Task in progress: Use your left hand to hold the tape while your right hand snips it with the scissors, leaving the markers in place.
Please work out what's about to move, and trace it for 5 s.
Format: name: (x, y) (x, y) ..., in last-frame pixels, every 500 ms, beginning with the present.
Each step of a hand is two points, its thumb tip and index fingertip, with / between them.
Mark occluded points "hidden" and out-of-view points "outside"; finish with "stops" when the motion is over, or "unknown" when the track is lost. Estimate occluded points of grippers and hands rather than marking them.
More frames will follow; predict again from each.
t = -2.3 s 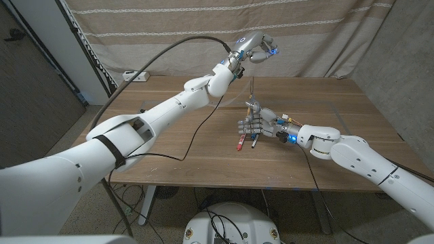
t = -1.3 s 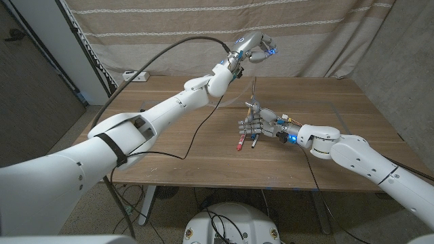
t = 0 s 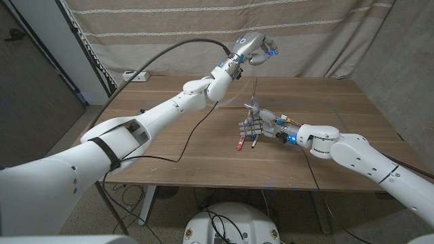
left robot hand: (273, 54)/(277, 52) (272, 55)/(276, 53) (272, 55)/(276, 54) (272, 55)/(276, 53) (272, 54)/(276, 53) (272, 55)/(277, 54) (274, 57)/(279, 56) (275, 58)/(279, 56) (273, 58)/(277, 58) stops

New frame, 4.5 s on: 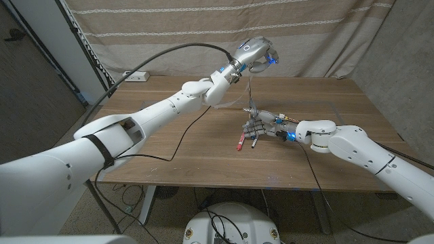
right robot hand: (243, 110)/(243, 126) (244, 110)/(244, 126) (244, 112)/(244, 126) (244, 113)/(243, 126) (243, 113)/(243, 126) (243, 115)/(243, 127) (244, 117)/(244, 127) (244, 119)/(244, 127) (245, 119)/(244, 127) stops

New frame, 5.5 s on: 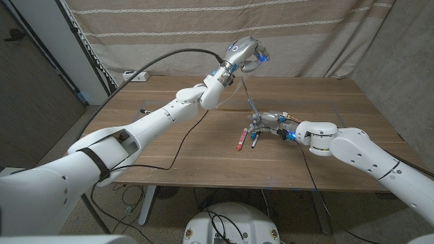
clear tape strip: (236, 90) (235, 89) (235, 88) (231, 95) (229, 97) (229, 97) (229, 96) (230, 99) (219, 111) stops
left robot hand: (263, 59)/(268, 58) (257, 54)/(262, 52) (254, 49)/(258, 46) (252, 43)/(257, 40) (251, 41)/(256, 38) (250, 42)/(255, 38) (248, 41)/(254, 38) (247, 40)/(252, 37) (243, 41)/(248, 37) (239, 41)/(245, 38) (239, 41)/(244, 39)

